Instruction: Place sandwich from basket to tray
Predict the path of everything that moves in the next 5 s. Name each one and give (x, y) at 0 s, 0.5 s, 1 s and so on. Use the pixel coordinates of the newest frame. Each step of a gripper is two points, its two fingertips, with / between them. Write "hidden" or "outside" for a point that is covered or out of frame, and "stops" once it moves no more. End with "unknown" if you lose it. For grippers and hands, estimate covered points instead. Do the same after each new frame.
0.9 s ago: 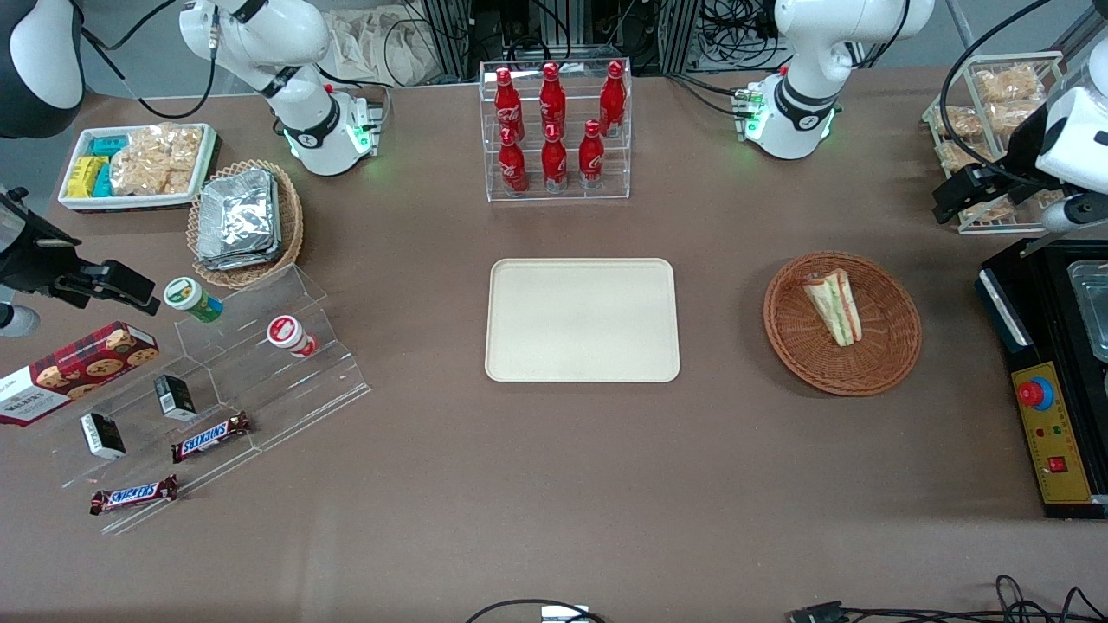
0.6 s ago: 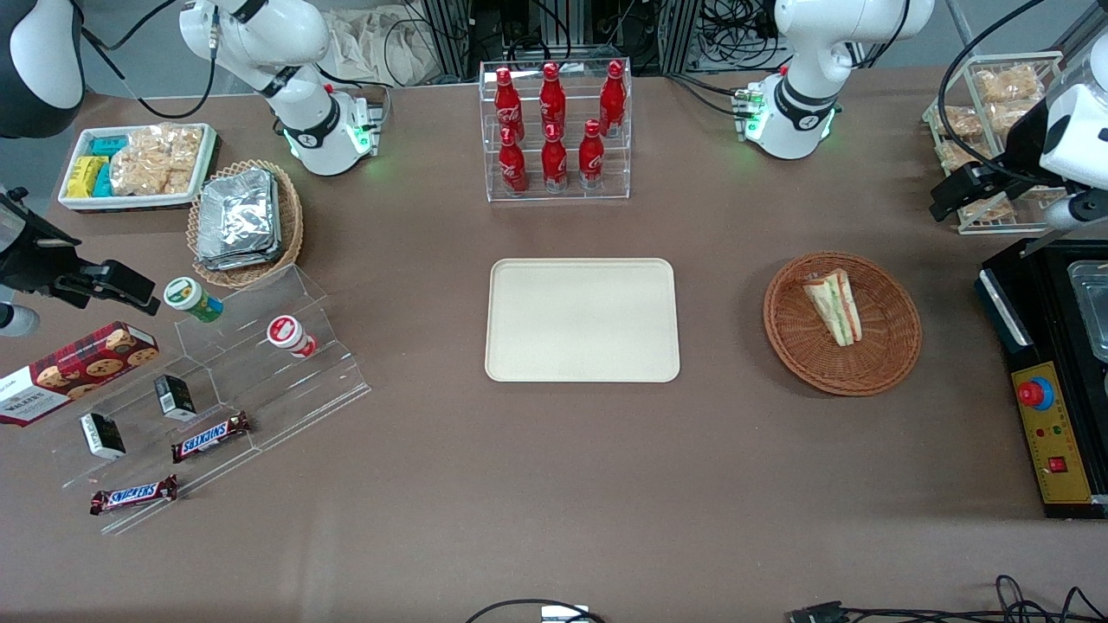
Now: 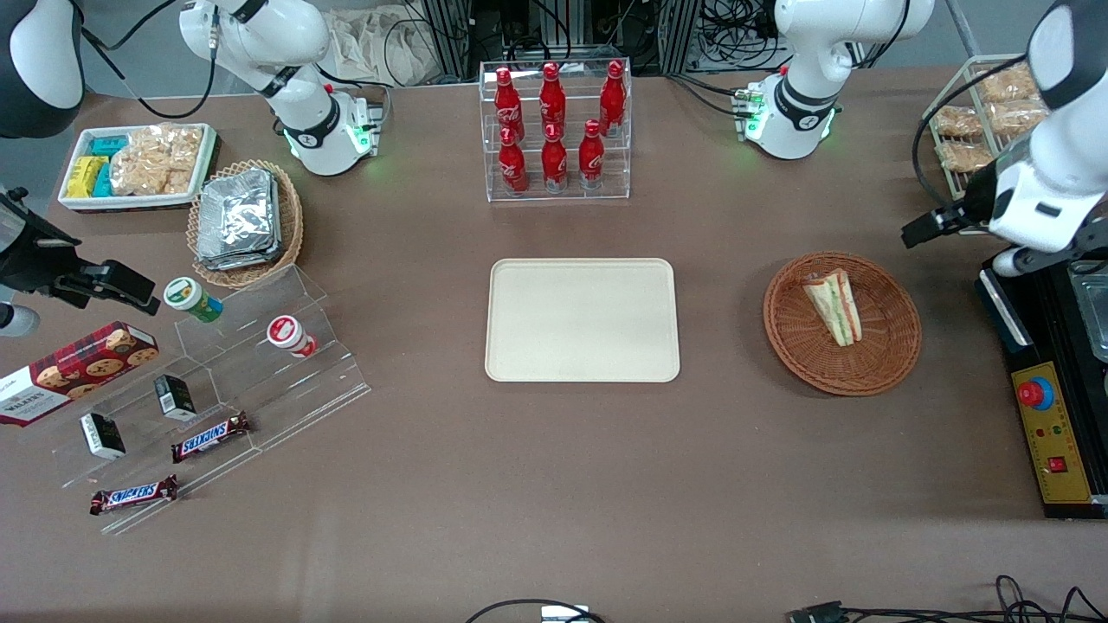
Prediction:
wrapped triangular sandwich: (834, 306) (834, 306) (834, 306) (834, 306) (834, 306) (849, 297) (888, 272) (909, 247) (841, 237) (725, 253) (673, 292)
gripper: (907, 243)/(963, 221) (850, 288)/(895, 268) (830, 308)/(870, 289) (818, 312)/(857, 295) (826, 309)/(842, 302) (830, 307)/(838, 304) (858, 284)/(867, 281) (935, 243)/(948, 240) (850, 238)/(863, 236) (696, 229)/(708, 226) (665, 273)/(677, 272)

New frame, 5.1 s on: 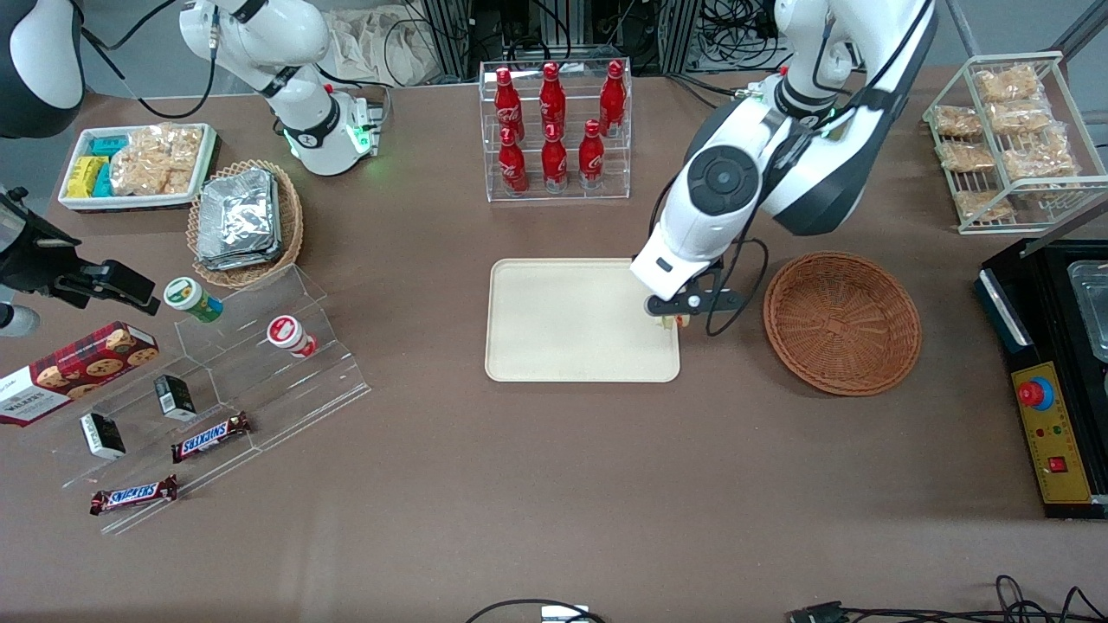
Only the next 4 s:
wrapped triangular sandwich: (668, 299) (654, 319) (645, 322) stops
gripper: (663, 281)/(674, 280) (650, 311)/(660, 310) (641, 317)/(650, 317) (630, 318)/(660, 317) (623, 318)/(668, 316) (634, 316)/(682, 310) (713, 306)/(773, 294) (902, 318)/(968, 303) (951, 290)/(1014, 274)

